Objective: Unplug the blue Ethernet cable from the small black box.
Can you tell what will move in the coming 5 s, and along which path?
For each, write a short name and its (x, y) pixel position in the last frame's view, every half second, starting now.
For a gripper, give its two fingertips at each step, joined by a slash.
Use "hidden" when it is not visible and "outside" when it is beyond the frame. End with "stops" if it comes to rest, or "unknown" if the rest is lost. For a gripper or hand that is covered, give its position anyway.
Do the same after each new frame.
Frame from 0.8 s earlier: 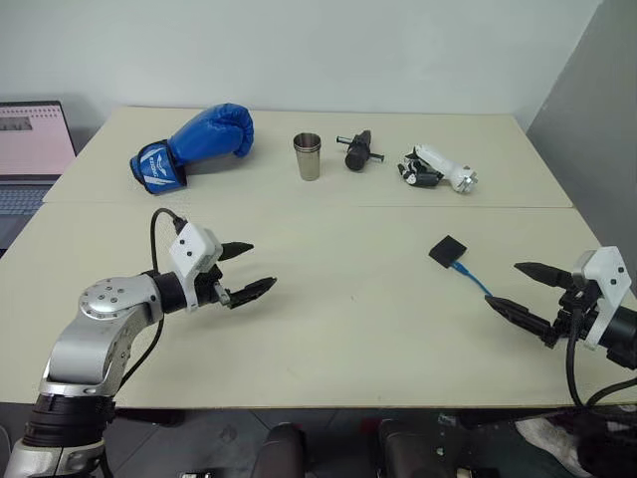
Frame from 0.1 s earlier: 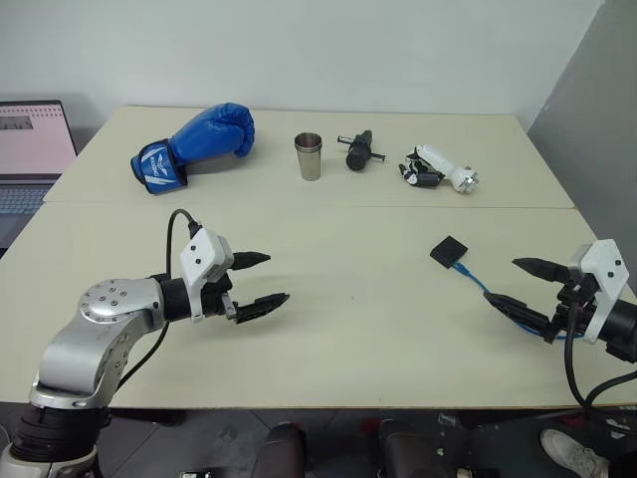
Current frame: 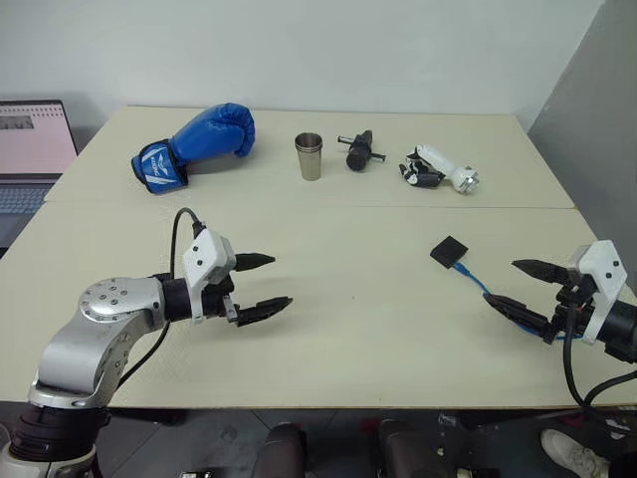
small black box: (448, 251) (448, 251) (448, 251) (445, 252) (405, 235) (367, 228) (329, 220) (325, 222) (329, 229) (327, 236) (322, 237)
blue Ethernet cable: (546, 304) (546, 304) (546, 304) (544, 304) (524, 278) (491, 268) (458, 258) (455, 257) (457, 261) (454, 266) (448, 269)
left gripper: (276, 259)/(293, 299) (308, 256)/(317, 302) (322, 258)/(329, 305) (328, 259)/(334, 307) (312, 249)/(321, 279) (321, 236)/(328, 253) (329, 223)/(335, 228) (329, 220)/(334, 224) (334, 229)/(338, 234) (331, 236)/(334, 242) (326, 237)/(328, 243)
right gripper: (512, 262)/(483, 294) (497, 267)/(470, 293) (477, 260)/(456, 279) (461, 267)/(457, 272) (429, 241)/(427, 246) (393, 231)/(393, 238) (357, 221)/(359, 231) (353, 221)/(356, 232) (352, 223)/(354, 248) (359, 233)/(355, 260) (356, 235)/(349, 255)

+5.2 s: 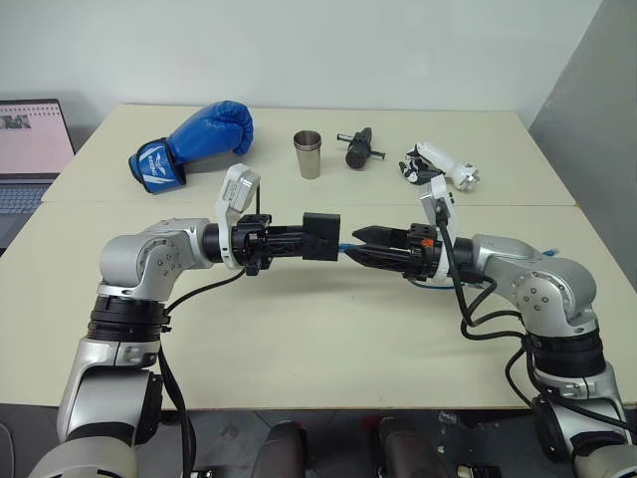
small black box: (320, 237) (320, 236) (320, 236) (319, 237) (319, 240) (301, 249) (295, 246) (299, 224) (257, 217) (234, 227) (230, 234)
blue Ethernet cable: (446, 270) (446, 270) (446, 270) (445, 272) (443, 274) (443, 284) (461, 271) (468, 263) stops
left gripper: (324, 237)/(326, 243) (323, 237)/(325, 243) (323, 237)/(325, 243) (323, 238)/(325, 244) (323, 240)/(325, 246) (306, 250)/(307, 256) (301, 246)/(303, 252) (303, 223)/(307, 228) (260, 214)/(266, 220) (234, 223)/(242, 228) (219, 231)/(249, 237)
right gripper: (351, 233)/(343, 251) (346, 235)/(338, 253) (341, 239)/(334, 257) (340, 243)/(334, 257) (341, 247)/(336, 255) (353, 257)/(349, 263) (409, 208)/(406, 212) (411, 200)/(407, 204) (353, 232)/(339, 273) (346, 247)/(334, 288) (344, 249)/(333, 290)

